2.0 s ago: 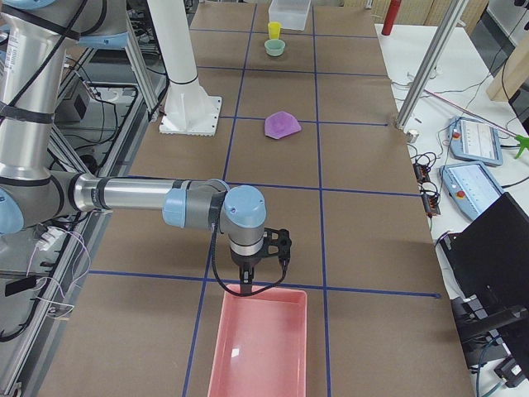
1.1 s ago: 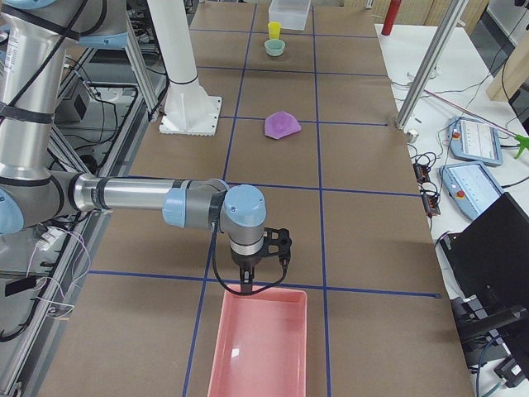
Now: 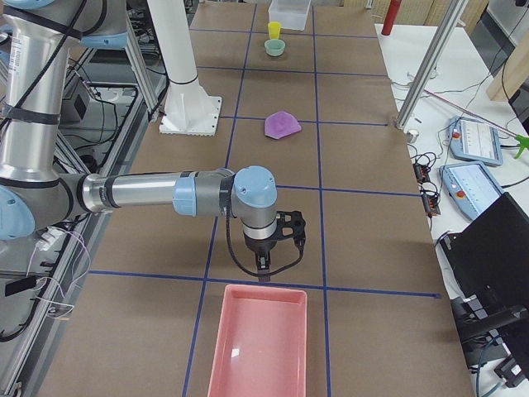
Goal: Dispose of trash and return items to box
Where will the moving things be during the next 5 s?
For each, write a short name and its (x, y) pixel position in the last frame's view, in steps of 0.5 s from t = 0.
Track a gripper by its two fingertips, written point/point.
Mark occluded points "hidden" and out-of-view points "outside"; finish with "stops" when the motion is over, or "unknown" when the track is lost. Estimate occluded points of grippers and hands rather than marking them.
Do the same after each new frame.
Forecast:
yellow cup: (274, 31) (274, 31) (274, 31) (274, 31) (274, 31) (274, 31) (274, 30) (274, 30) (275, 27) (278, 19) hidden
left gripper: (264, 282)/(264, 279) (269, 270)/(269, 267) (272, 261)/(272, 258) (271, 258)/(271, 255) stops

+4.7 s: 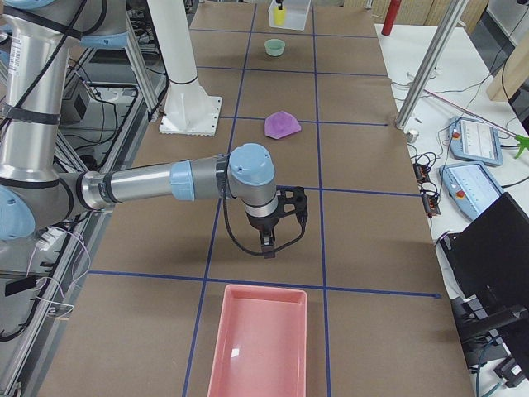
yellow cup: (279, 16) hidden hidden hidden hidden (293, 3) stops
right gripper: (279, 10)/(282, 9) outside outside outside outside outside outside outside outside (293, 25)/(296, 23) (283, 37)/(286, 35)

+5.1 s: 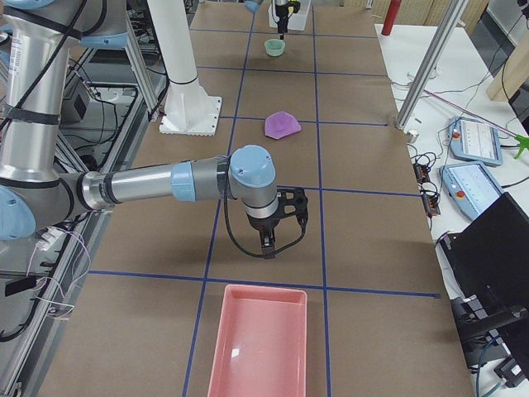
pale green bowl: (274, 47) (274, 47) (278, 38) (282, 27) (286, 17) (290, 10) (294, 3) (290, 11) stops
left gripper: (269, 258)/(269, 255) (269, 259)/(269, 255) (269, 259)/(269, 255) (269, 258)/(269, 255) (270, 258)/(270, 255) (270, 257)/(270, 254) (270, 256)/(270, 253) (271, 255)/(271, 252) (272, 253)/(272, 250) (272, 241)/(273, 238) (274, 216)/(276, 214)
right gripper: (280, 40)/(283, 38) (278, 45)/(281, 43) (281, 35)/(284, 34) (284, 24)/(286, 23) (286, 16)/(288, 15) outside outside (293, 10)/(295, 9) (294, 11)/(297, 10) (294, 12)/(298, 10) outside

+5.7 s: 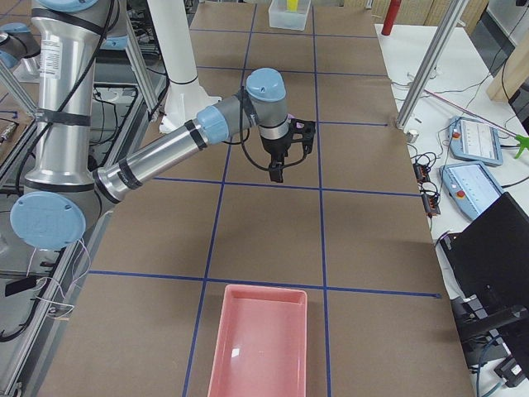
purple cloth: (282, 125) (282, 125) (282, 125) (282, 125) (282, 125) (284, 124) (287, 121) (291, 158) (295, 208) (299, 259) (290, 288)
left gripper: (275, 182)/(280, 182) (276, 156)/(282, 150) (276, 130)/(284, 118) (277, 126)/(284, 116) (278, 123)/(285, 113) (281, 118)/(287, 111) (286, 112)/(289, 110) (296, 150)/(299, 148) (307, 203)/(310, 201) (319, 256)/(322, 254) (310, 289)/(312, 286)

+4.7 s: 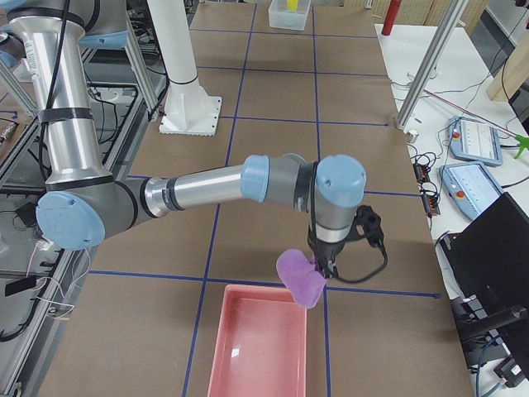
purple cloth: (301, 278) (284, 294) (267, 311) (249, 327) (254, 333) (261, 337) stops
left gripper: (323, 276)/(326, 274) (301, 297)/(304, 294) (279, 318)/(281, 314) (257, 339)/(258, 335) (261, 341)/(261, 335) (267, 339)/(267, 331) (270, 327)/(271, 320) (274, 314)/(275, 308) (277, 303)/(279, 298) (279, 301)/(280, 296) (281, 298)/(282, 295)

